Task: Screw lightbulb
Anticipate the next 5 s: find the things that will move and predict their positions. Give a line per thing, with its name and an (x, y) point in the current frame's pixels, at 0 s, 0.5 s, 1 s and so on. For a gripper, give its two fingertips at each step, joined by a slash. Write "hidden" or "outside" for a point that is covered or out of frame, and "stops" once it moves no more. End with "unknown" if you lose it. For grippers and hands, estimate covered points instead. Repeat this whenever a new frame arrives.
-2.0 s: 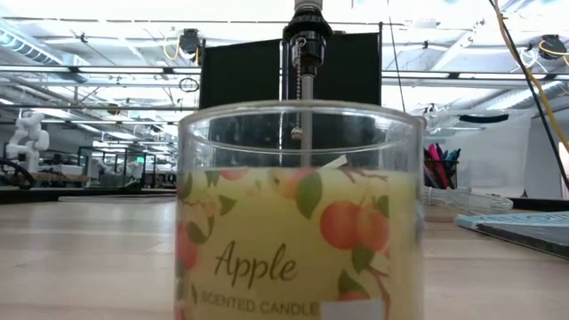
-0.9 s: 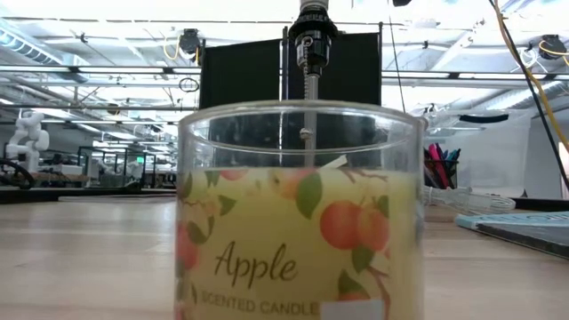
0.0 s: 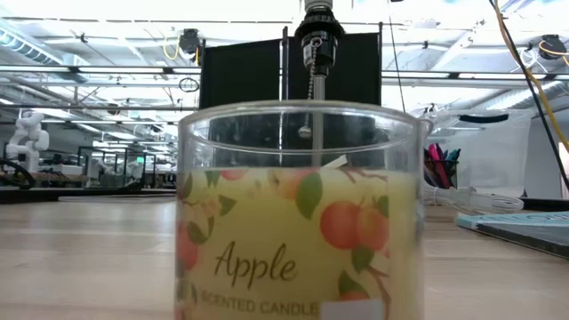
robot's right gripper: outside outside outside/(361, 2) outside outside outside outside outside outside outside outside

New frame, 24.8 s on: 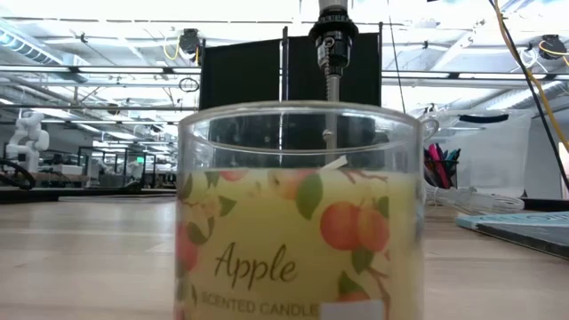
white lightbulb: (333, 2) (333, 2) (334, 2) (334, 2) (333, 2) (329, 2) (323, 2) (321, 3) (320, 4) stops
lamp with black socket and pull chain: (332, 129) (332, 129) (333, 129) (333, 129) (332, 129) (327, 129) (322, 131) (321, 133) (319, 135) stops
bundled white power cord: (468, 199) (469, 199) (478, 197) (482, 196) (482, 196) (481, 196) (474, 196) (469, 196) stops
robot's right gripper: outside outside outside outside outside outside outside outside (338, 38)/(339, 45) (345, 3)/(346, 23) outside

